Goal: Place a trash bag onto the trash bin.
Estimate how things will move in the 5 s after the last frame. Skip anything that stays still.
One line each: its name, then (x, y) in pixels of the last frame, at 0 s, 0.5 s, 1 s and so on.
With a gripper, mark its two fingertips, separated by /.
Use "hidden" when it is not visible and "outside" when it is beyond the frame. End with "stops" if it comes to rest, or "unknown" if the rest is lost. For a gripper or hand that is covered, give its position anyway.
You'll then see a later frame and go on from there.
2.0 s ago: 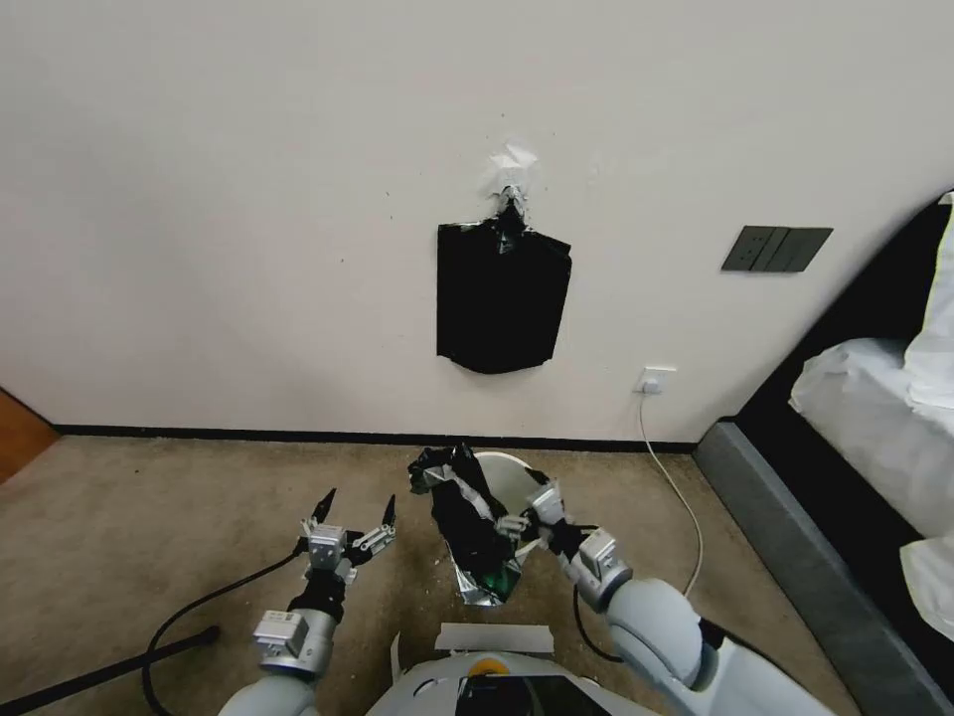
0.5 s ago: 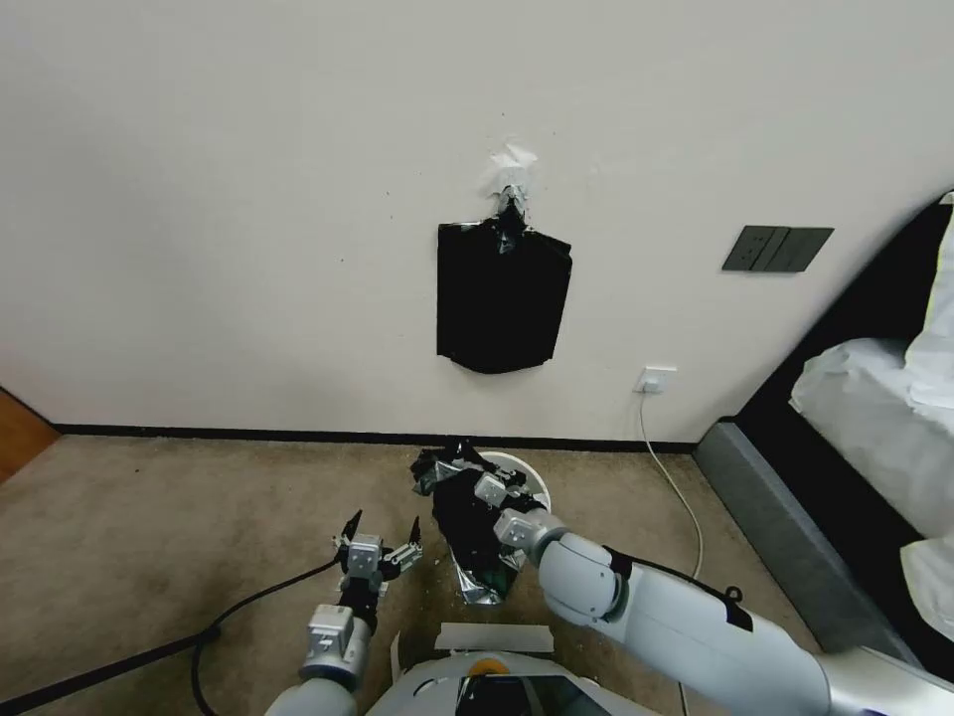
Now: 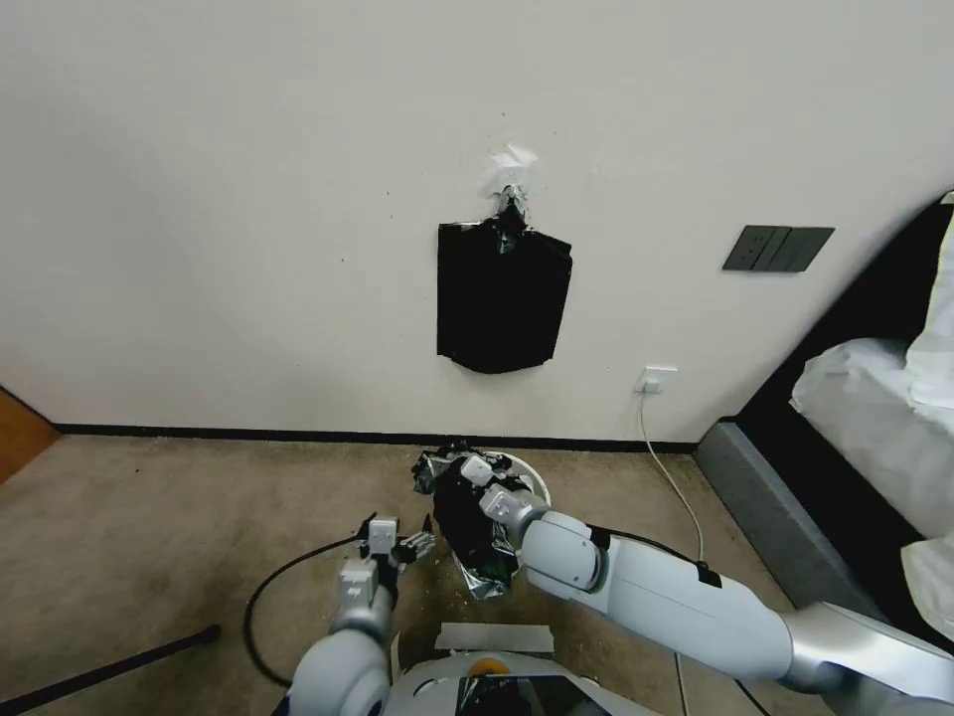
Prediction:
black trash bag: (473, 515) (477, 515) (480, 515) (482, 514) (483, 499) (485, 473) (491, 459) (489, 457) (478, 458) (457, 447) (464, 459)
white round trash bin: (495, 513) (495, 513) (495, 513) (496, 513) (496, 508) (495, 497) (495, 489) (489, 481) (476, 470) (453, 458) (462, 472)
robot's left gripper: (377, 516)/(429, 517) (412, 501)/(458, 499) (427, 514)/(458, 507) (443, 510)/(450, 508) (446, 509)/(447, 509) (439, 467)/(439, 467) (443, 452)/(444, 453) (426, 436)/(427, 436) (418, 451)/(418, 451) (396, 452)/(396, 452) (412, 468)/(413, 468)
robot's right gripper: (469, 450)/(469, 450) (493, 450)/(493, 450) (498, 450)/(498, 451) (500, 453)/(500, 453) (505, 456)/(505, 456) (530, 413)/(530, 413) (550, 425)/(550, 425) (562, 474)/(562, 474) (562, 459)/(548, 466) (574, 458)/(532, 486) (535, 487)/(496, 537)

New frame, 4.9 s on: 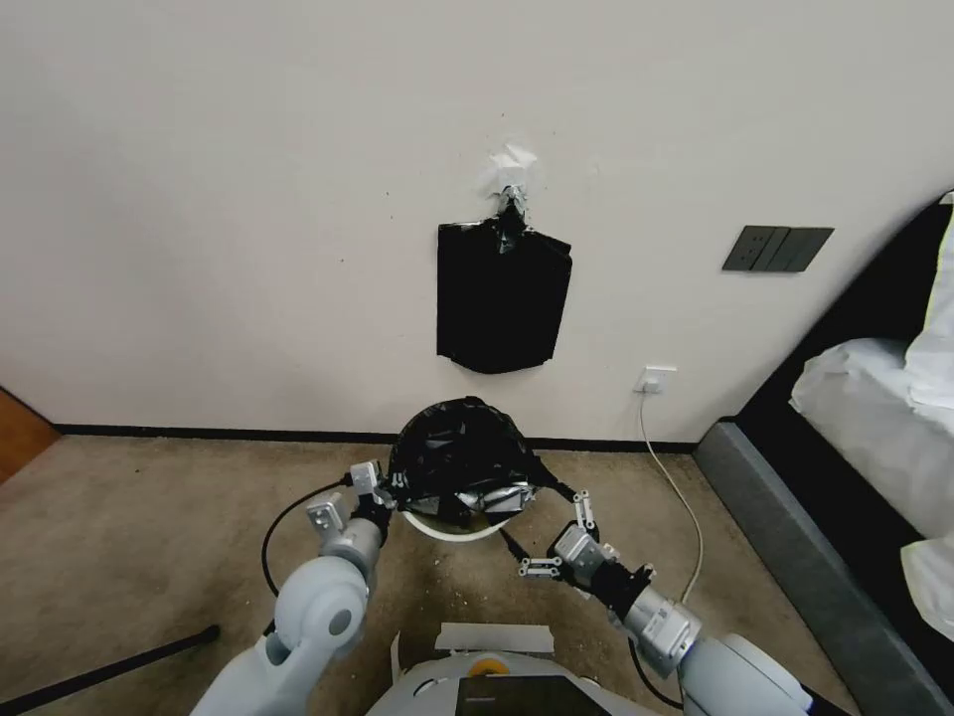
black trash bag: (462, 458) (470, 461) (477, 464) (481, 473) (482, 486) (483, 491) (482, 482) (481, 474) (502, 482) stops
white round trash bin: (461, 471) (467, 476) (473, 480) (478, 486) (481, 494) (483, 494) (482, 485) (481, 476) (502, 482) stops
robot's left gripper: (408, 466)/(408, 466) (418, 470)/(418, 470) (420, 471)/(420, 471) (421, 469)/(422, 468) (426, 486)/(426, 486) (423, 487)/(424, 486) (412, 469)/(412, 469) (422, 459)/(423, 459) (447, 459)/(447, 459) stops
robot's right gripper: (539, 481)/(497, 533) (524, 496)/(503, 525) (512, 511)/(511, 513) (478, 572)/(478, 572) (504, 561)/(504, 562) (518, 555)/(511, 568) (530, 544)/(506, 580) (512, 533)/(505, 540) (492, 489)/(491, 489) (476, 482)/(476, 482) (482, 475)/(482, 475)

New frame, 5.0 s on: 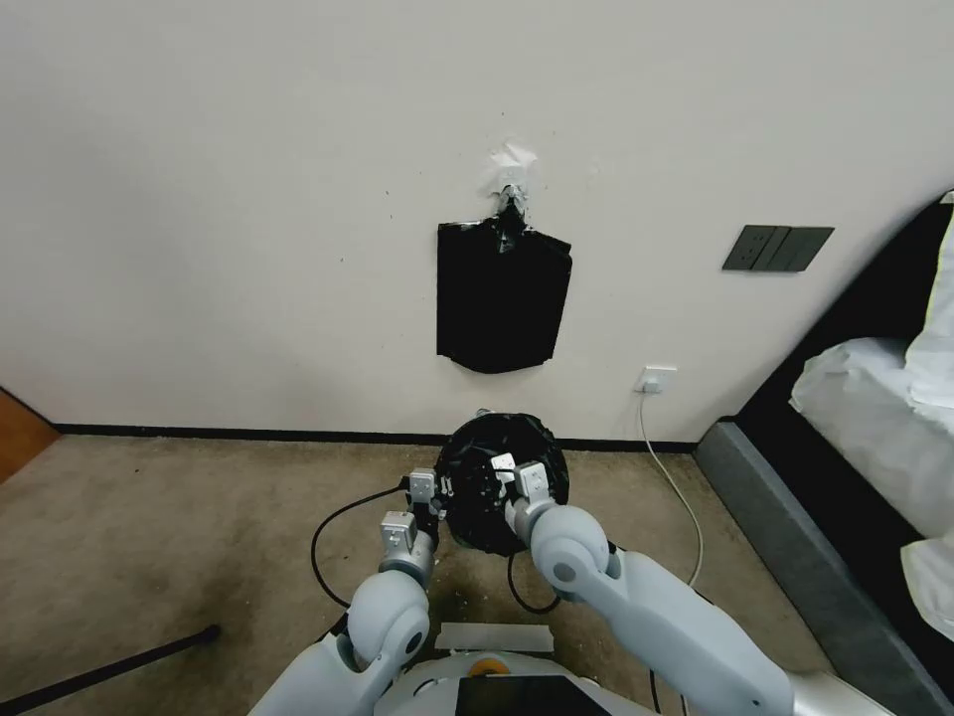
black trash bag: (502, 483) (505, 486) (508, 489) (512, 491) (516, 492) (515, 495) (513, 498) (514, 504) (507, 513) (502, 521) (500, 521)
white round trash bin: (502, 483) (505, 486) (508, 489) (512, 492) (515, 495) (514, 498) (511, 501) (513, 508) (507, 516) (501, 524) (499, 524)
robot's left gripper: (446, 461)/(447, 461) (448, 465)/(449, 465) (450, 464)/(451, 464) (454, 463)/(455, 463) (459, 464)/(460, 464) (461, 466)/(461, 466) (459, 467)/(460, 467) (458, 492)/(458, 492) (456, 506)/(457, 506) (448, 514)/(449, 514) (439, 516)/(450, 512)
robot's right gripper: (482, 475)/(482, 475) (488, 469)/(488, 469) (494, 472)/(493, 472) (497, 471)/(497, 471) (499, 472)/(498, 472) (503, 473)/(503, 473) (502, 471)/(501, 471) (502, 477)/(479, 484) (534, 480)/(489, 492) (538, 485)/(493, 495) (543, 486)/(498, 495)

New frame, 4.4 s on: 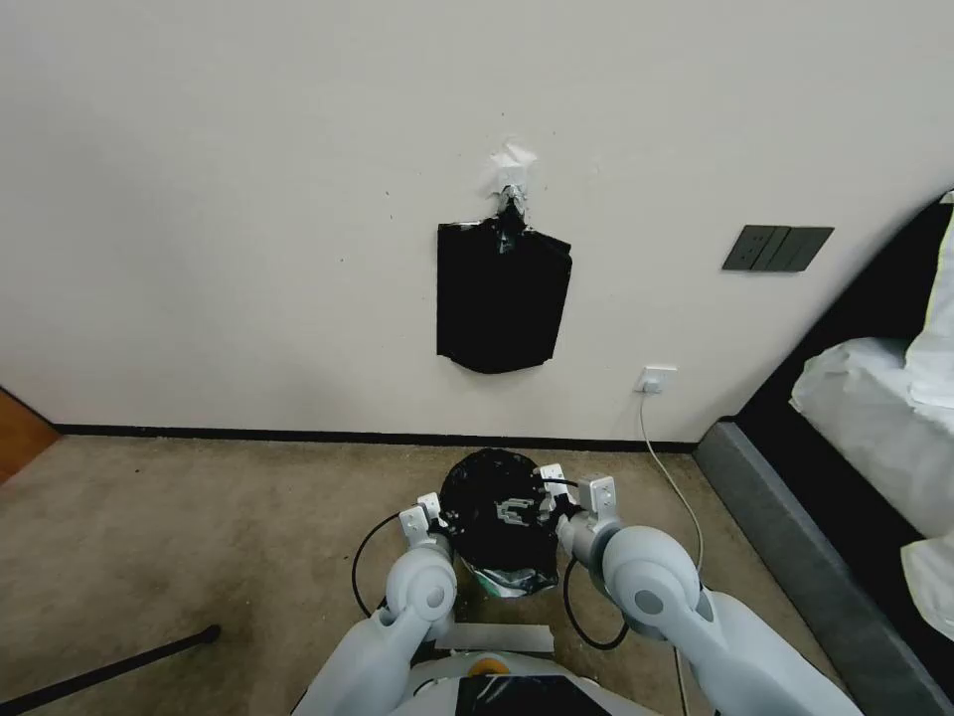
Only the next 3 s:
robot's left gripper: (449, 512)/(449, 512) (443, 516)/(449, 513) (393, 484)/(426, 481) (334, 501)/(389, 502) (340, 505)/(397, 507) stops
robot's right gripper: (536, 483)/(491, 494) (541, 485)/(497, 495) (569, 479)/(525, 482) (621, 498)/(570, 502) stops

